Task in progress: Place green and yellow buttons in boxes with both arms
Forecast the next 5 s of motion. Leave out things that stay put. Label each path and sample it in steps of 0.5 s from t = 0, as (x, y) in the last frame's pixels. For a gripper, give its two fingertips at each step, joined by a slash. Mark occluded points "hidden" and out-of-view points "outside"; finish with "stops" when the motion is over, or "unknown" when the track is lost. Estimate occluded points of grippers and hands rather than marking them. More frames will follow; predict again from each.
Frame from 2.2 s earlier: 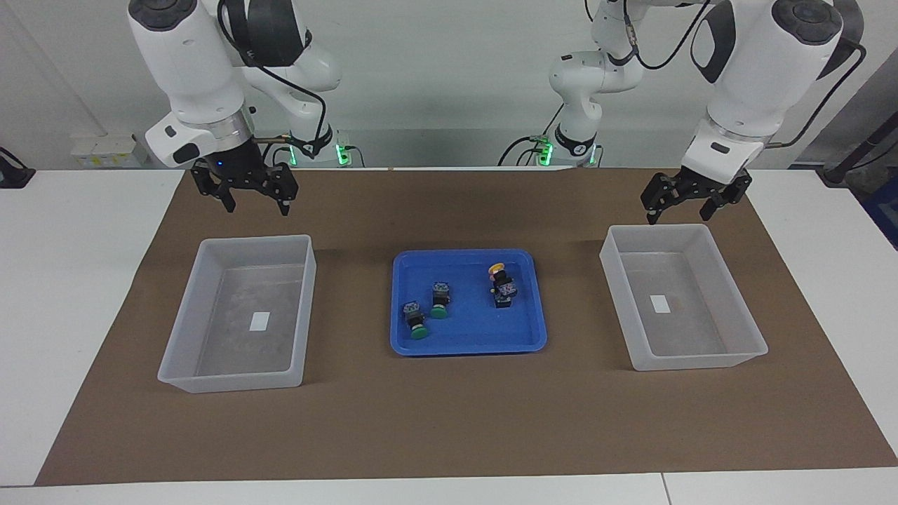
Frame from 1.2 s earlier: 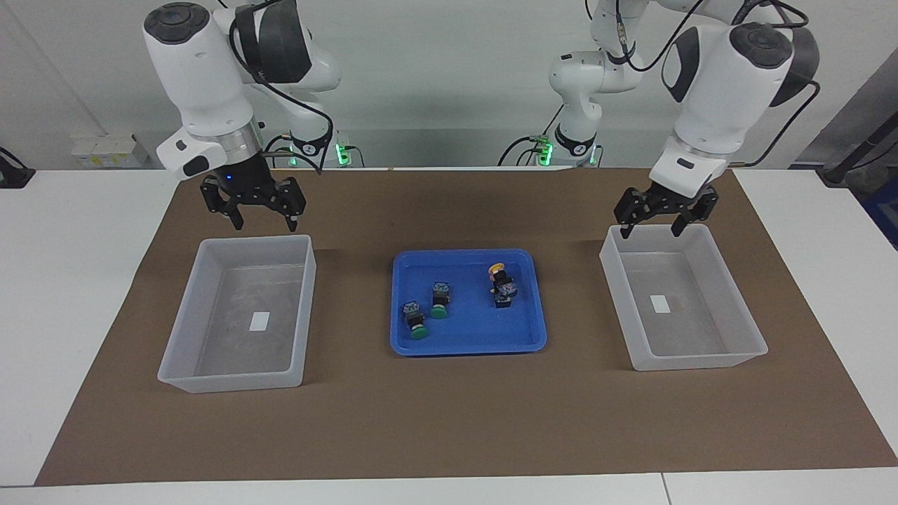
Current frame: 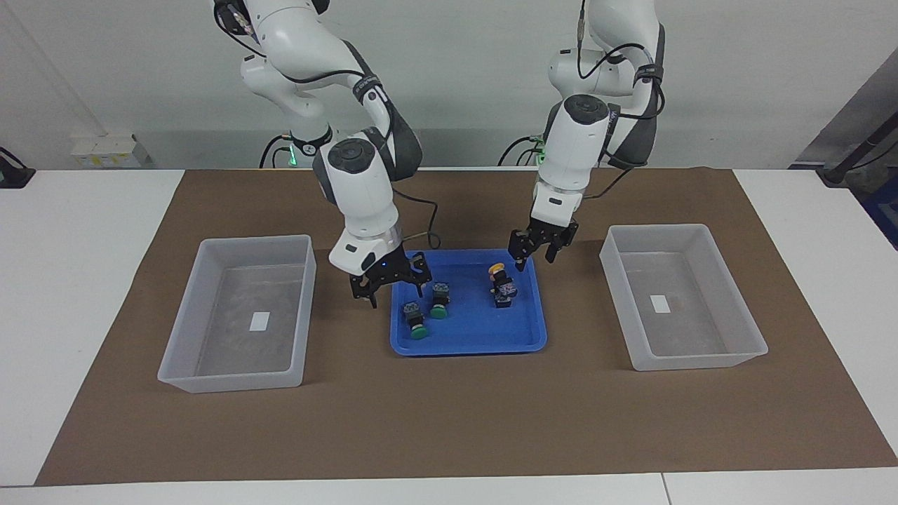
green push button: (414, 320) (414, 320) (414, 320) (410, 319) (402, 317) (299, 308) (246, 325) (236, 333) stops
yellow push button: (502, 281) (502, 281) (502, 281) (501, 280) (500, 279) (515, 286) (617, 303) (653, 310) (667, 313) stops
robot's left gripper: (520, 270)/(548, 262) (512, 277)/(538, 269) (491, 286)/(517, 278) (485, 288)/(508, 281) (490, 289)/(506, 284) (504, 293)/(520, 287) (600, 308)/(615, 301) (675, 306)/(691, 300) (667, 312)/(682, 307) (659, 320)/(674, 315) (674, 313)/(701, 306)
robot's right gripper: (376, 306)/(418, 296) (403, 316)/(437, 305) (404, 320)/(431, 311) (403, 321)/(428, 313) (394, 318)/(411, 314) (291, 302)/(311, 301) (237, 316)/(256, 316) (230, 333)/(248, 333) (214, 329)/(255, 328) (313, 299)/(359, 296) (406, 290)/(448, 278)

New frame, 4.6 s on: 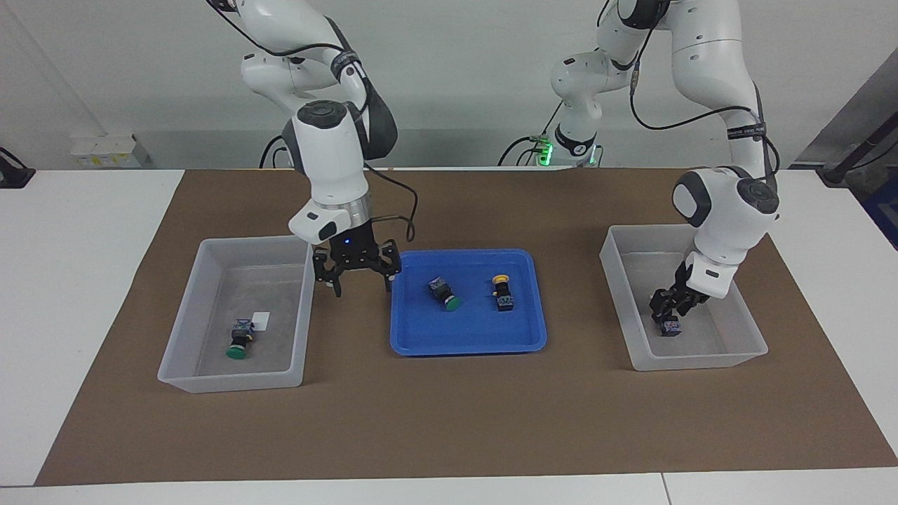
green push button: (445, 295) (445, 295) (445, 295) (432, 292) (370, 289) (304, 293) (259, 318) (266, 336) stops
yellow push button: (502, 292) (502, 292) (502, 292) (502, 292) (502, 292) (502, 292) (506, 295) (579, 301) (668, 304) stops
robot's left gripper: (659, 321)/(681, 315) (665, 307)/(693, 301) (586, 307)/(613, 299) (523, 301)/(547, 295) (487, 289)/(511, 284) (487, 293)/(508, 289) (496, 296)/(508, 294) (567, 300)/(579, 295) (658, 299)/(671, 296) (672, 299)/(685, 298) (666, 301)/(679, 300)
robot's right gripper: (341, 294)/(386, 290) (418, 291)/(457, 277) (426, 292)/(459, 275) (439, 294)/(453, 287) (387, 288)/(405, 282) (287, 288)/(307, 287) (251, 313)/(270, 313) (259, 332)/(278, 331) (247, 328)/(281, 327) (248, 279)/(293, 282) (233, 226)/(282, 231)

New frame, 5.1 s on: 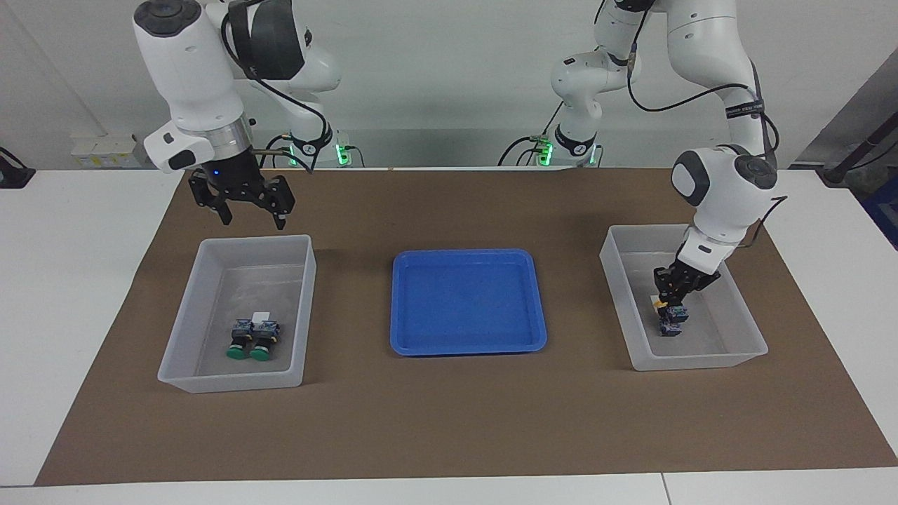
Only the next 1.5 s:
robot's left gripper: (665, 302)/(677, 301) (660, 303)/(681, 302) (679, 292)/(720, 289) (698, 262)/(743, 260)

